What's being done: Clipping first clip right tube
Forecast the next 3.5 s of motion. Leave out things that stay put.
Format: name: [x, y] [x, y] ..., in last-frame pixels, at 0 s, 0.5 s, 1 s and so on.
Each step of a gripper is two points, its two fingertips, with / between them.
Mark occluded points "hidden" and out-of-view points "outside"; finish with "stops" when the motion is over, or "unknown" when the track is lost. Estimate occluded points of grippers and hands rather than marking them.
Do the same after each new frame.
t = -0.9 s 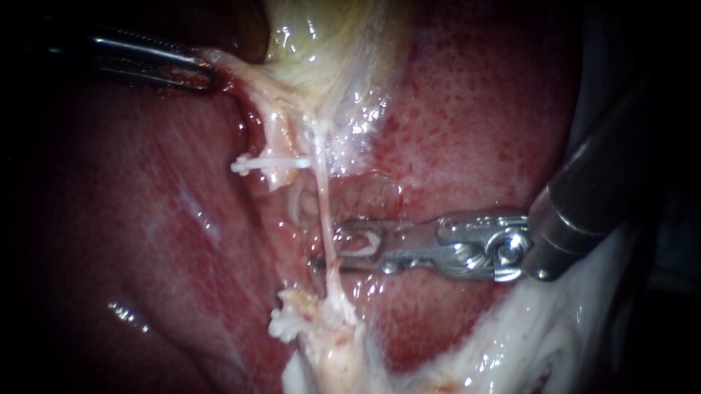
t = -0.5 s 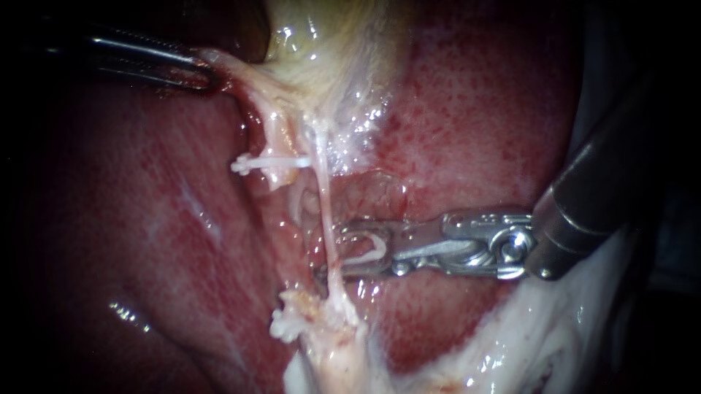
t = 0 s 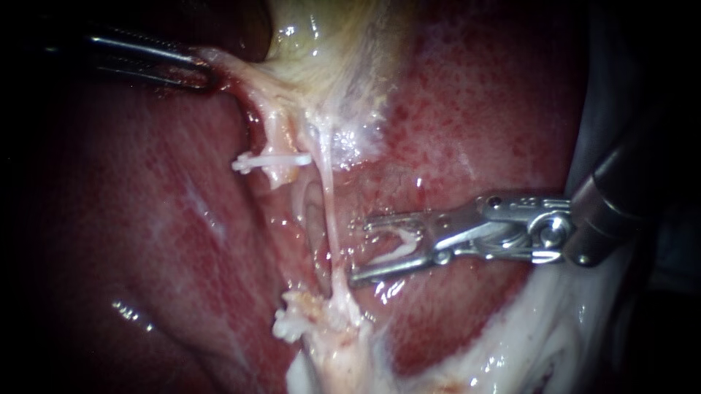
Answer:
white surgical clip: [390, 244] [383, 258] [363, 261] [343, 264] [345, 277] [349, 287] stops
right gripper: [358, 223]/[349, 278] [341, 243]/[353, 292] [321, 247]/[331, 293] [301, 252]/[309, 294] [300, 264]/[312, 310] [300, 275]/[316, 323] [301, 279]/[320, 325] [297, 287]/[308, 314]

